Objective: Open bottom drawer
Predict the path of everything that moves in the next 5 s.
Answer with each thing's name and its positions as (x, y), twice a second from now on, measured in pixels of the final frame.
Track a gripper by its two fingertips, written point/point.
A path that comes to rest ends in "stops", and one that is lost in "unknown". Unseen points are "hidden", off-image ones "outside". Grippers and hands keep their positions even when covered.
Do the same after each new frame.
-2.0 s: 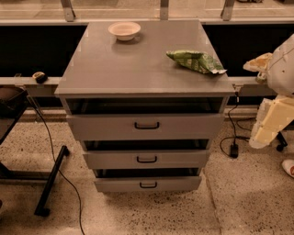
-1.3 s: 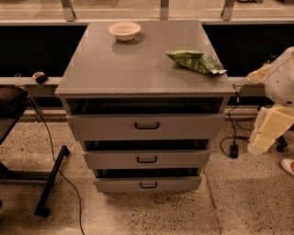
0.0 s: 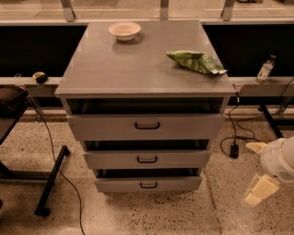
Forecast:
robot gripper: (246, 145)/(245, 205) (232, 151)/(230, 207) (218, 156)/(214, 210) (204, 161)/(200, 211) (197, 166)/(195, 214) (194, 171)/(195, 218) (193, 171)/(193, 217) (192, 170)/(188, 214) (191, 171)/(187, 214) (192, 171)/(190, 214) (195, 172)/(196, 213)

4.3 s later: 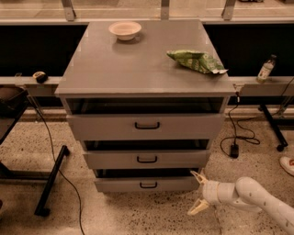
grey drawer with black handle: (148, 181) (148, 181) (148, 181) (148, 181) (148, 181) (148, 181) (148, 181) (148, 181) (148, 183) (148, 188) (148, 190)
robot gripper: (191, 171)/(188, 214) (194, 172)/(194, 213) (191, 174)/(193, 214) (186, 176)/(189, 216) (180, 179)/(186, 217) (175, 175)/(181, 212) (172, 172)/(179, 208) (173, 174)/(176, 198) (174, 178)/(175, 194) (174, 188)/(176, 203) (178, 193)/(181, 218)

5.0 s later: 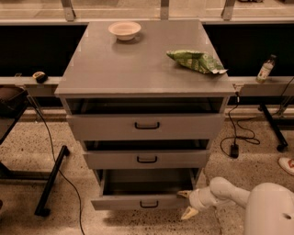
grey drawer with black handle: (148, 190) (148, 194) (148, 199) (148, 200) (148, 200) (148, 200) (148, 200) (148, 201) (148, 201) (149, 206) (149, 206)
robot gripper: (178, 193)/(181, 218) (182, 201)/(188, 229) (186, 210)/(192, 233) (180, 208)/(185, 231) (170, 206)/(173, 220) (166, 203)/(166, 208) (164, 203)/(164, 205) (164, 206)/(164, 208) (164, 209)/(165, 212) (165, 217)/(166, 220) (165, 218)/(166, 220)

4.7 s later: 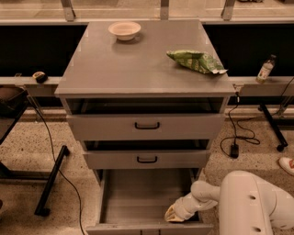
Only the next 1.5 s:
robot gripper: (165, 218)/(166, 220) (165, 218)/(166, 220) (166, 215)/(167, 218) (168, 212)/(169, 215)

